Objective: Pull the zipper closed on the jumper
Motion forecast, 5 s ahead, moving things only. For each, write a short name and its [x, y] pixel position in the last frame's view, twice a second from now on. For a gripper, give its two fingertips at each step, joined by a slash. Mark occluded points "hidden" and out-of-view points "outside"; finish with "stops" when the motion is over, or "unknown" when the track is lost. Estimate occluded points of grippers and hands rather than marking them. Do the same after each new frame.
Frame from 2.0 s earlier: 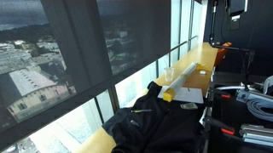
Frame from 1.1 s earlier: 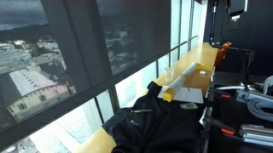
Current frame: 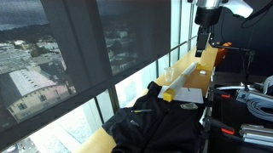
gripper: [198, 46]/[197, 56] [185, 69]/[184, 78] [177, 84]/[175, 93] [166, 94]/[165, 104] [165, 96]/[165, 107] [170, 96]/[169, 106] [171, 100]/[170, 111] [167, 102]/[166, 114] [165, 101]/[165, 112] [168, 99]/[168, 110] [168, 98]/[168, 109]

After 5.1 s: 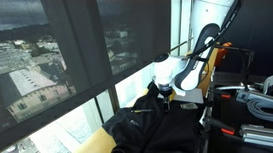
gripper: [168, 98]/[168, 109] [169, 98]/[168, 109] [171, 100]/[168, 110] [170, 99]/[167, 110] [169, 102]/[166, 112] [169, 102]/[166, 113] [170, 103]/[167, 114] [170, 105]/[167, 114] [169, 109]/[168, 112] [167, 110]/[167, 110] [167, 111]/[167, 112]

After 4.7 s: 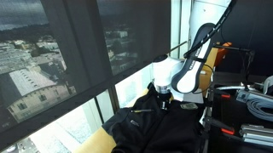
small zipper pull: [166, 111] [166, 114] [164, 118] [162, 122] [158, 127] [154, 134] [151, 142] hidden hidden hidden hidden
gripper: [167, 110]/[167, 111] [166, 112]/[166, 113] [164, 114]/[164, 115] [161, 118]/[161, 119] [157, 122]/[157, 123] [153, 127]/[153, 128] [147, 137]/[147, 139] [140, 146]/[140, 148] outside outside outside

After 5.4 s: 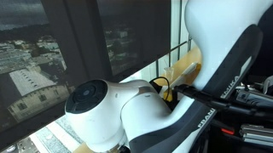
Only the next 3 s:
gripper: [120, 149]/outside [126, 121]/[126, 145] [144, 87]/[141, 104] [166, 58]/[164, 68] [178, 47]/[177, 54] [181, 50]/[181, 57] [181, 50]/[181, 57]

